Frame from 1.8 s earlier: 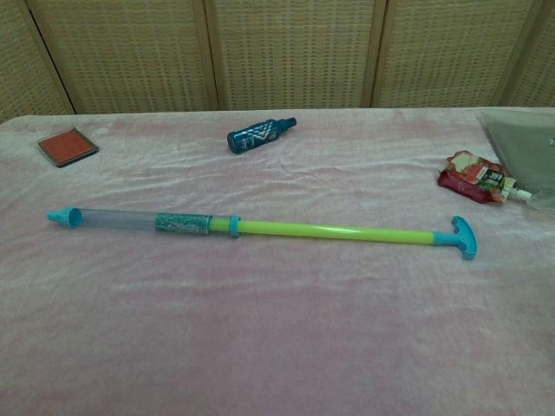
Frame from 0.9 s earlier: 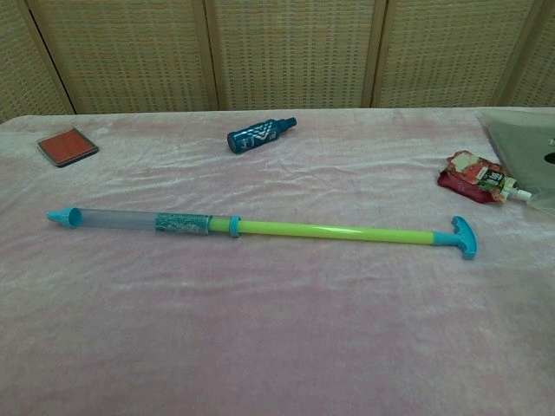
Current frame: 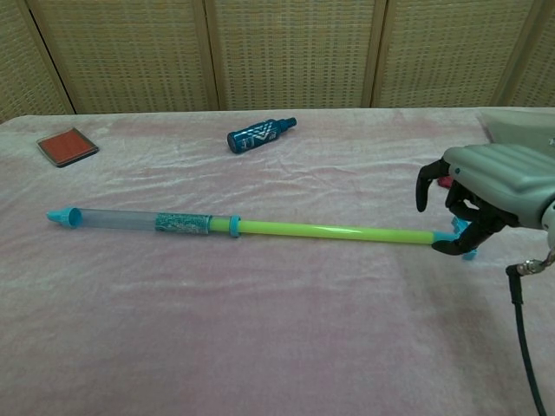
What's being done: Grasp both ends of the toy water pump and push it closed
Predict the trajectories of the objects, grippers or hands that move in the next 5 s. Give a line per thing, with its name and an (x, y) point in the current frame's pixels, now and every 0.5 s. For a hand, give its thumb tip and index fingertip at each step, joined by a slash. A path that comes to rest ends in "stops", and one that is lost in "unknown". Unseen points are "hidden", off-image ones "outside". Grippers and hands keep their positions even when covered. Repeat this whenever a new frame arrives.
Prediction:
green and blue toy water pump: (259, 228) (259, 228) (259, 228) (261, 228) (259, 225) (257, 208) (258, 183) (260, 159) (265, 150) (269, 146) (270, 140)
left robot hand: outside outside outside outside outside outside outside (4, 140)/(29, 100) (20, 140)/(49, 100) (23, 145)/(52, 109) (22, 150)/(49, 117)
right robot hand: (434, 246)/(421, 210) (430, 250)/(421, 221) (432, 247)/(425, 225) (437, 246)/(434, 229) (439, 242)/(436, 226) (439, 214)/(436, 198) (441, 178)/(438, 161) (449, 159)/(445, 142) (457, 151)/(453, 134) (463, 151)/(459, 134) (468, 151)/(463, 133)

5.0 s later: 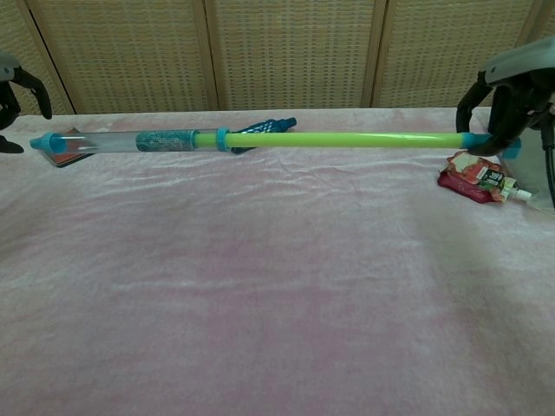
green and blue toy water pump: (270, 140) (282, 144) (281, 140) (282, 144) (281, 146) (281, 149) (282, 157) (281, 177) (271, 197) (265, 211) (287, 281)
left robot hand: (22, 150)/(49, 117) (28, 149)/(52, 120) (35, 157)/(58, 126) (45, 154)/(62, 132) (50, 155)/(65, 137) (56, 153)/(71, 136) (70, 155)/(87, 139) (101, 176)/(116, 160) (119, 199)/(134, 182) (127, 206)/(142, 193) (101, 225)/(145, 153)
right robot hand: (468, 151)/(463, 133) (480, 154)/(473, 137) (484, 154)/(477, 137) (486, 157)/(478, 141) (487, 157)/(478, 142) (480, 164)/(469, 147) (463, 176)/(452, 158) (434, 194)/(424, 176) (401, 212)/(393, 194) (390, 226)/(382, 208) (442, 267)/(401, 223)

